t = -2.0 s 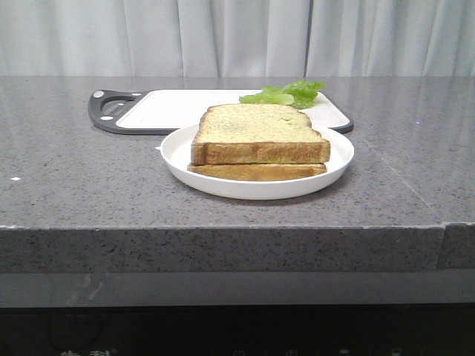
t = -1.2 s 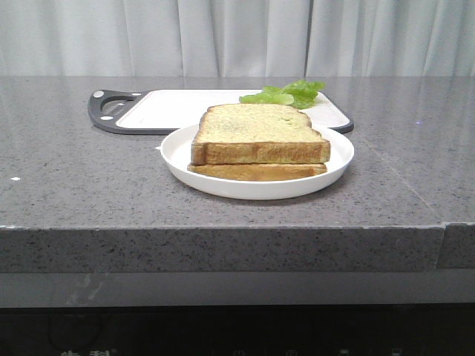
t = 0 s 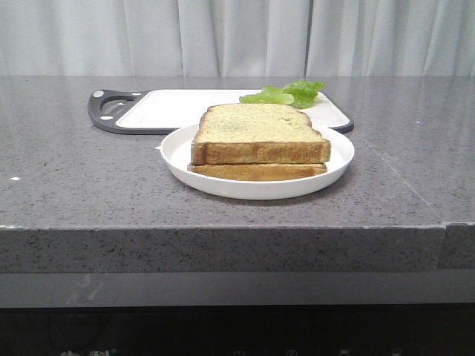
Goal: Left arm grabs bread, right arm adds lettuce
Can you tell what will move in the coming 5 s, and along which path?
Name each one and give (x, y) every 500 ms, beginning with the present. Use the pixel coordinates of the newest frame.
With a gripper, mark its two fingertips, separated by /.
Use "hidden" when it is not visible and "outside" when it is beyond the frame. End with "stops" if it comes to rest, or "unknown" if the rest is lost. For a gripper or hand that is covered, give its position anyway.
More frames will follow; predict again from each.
toasted bread slice: (259, 134) (259, 134) (259, 134) (259, 134) (259, 134) (259, 134) (253, 127) (137, 15) (17, 52) (4, 65) (4, 65)
robot's left gripper: outside outside outside (126, 88)/(161, 71) (194, 121)/(224, 101) (207, 144)/(232, 128) (218, 125)/(221, 123) outside outside outside outside
robot's right gripper: outside outside outside outside outside outside outside outside (463, 56)/outside (345, 37)/(377, 55) (309, 75)/(335, 90)

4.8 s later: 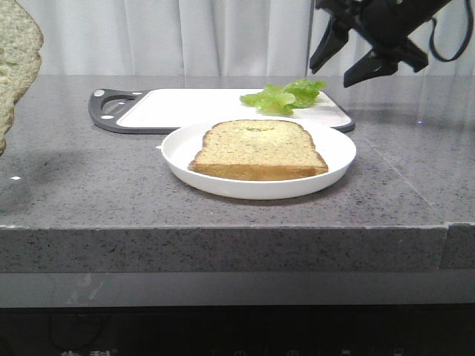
toasted bread slice: (4, 65) (4, 65) (4, 65) (4, 55) (4, 55) (4, 55) (4, 55) (13, 52) (78, 41) (201, 76) (261, 101)
green lettuce leaf: (284, 97) (284, 97) (275, 93) (285, 37) (276, 35) (257, 50) (248, 84) (255, 125) (255, 131) (252, 135) (249, 137)
robot's left gripper: outside outside outside outside outside outside outside outside outside (201, 22)/(203, 19) (221, 87)/(223, 84)
robot's right gripper: (315, 64)/(342, 80) (295, 81)/(318, 97) (294, 88)/(298, 91) (294, 7)/(296, 8) outside (272, 10)/(273, 13) (265, 29)/(266, 32) (280, 92)/(296, 111) (344, 53)/(369, 69) outside outside

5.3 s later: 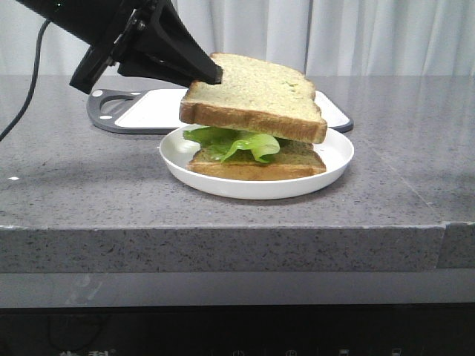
toasted bread slice: (254, 99) (255, 111) stops
robot's left gripper: (216, 86)/(218, 84) (194, 98)/(219, 75) outside outside stops
robot's right gripper: outside outside/(456, 8) outside stops

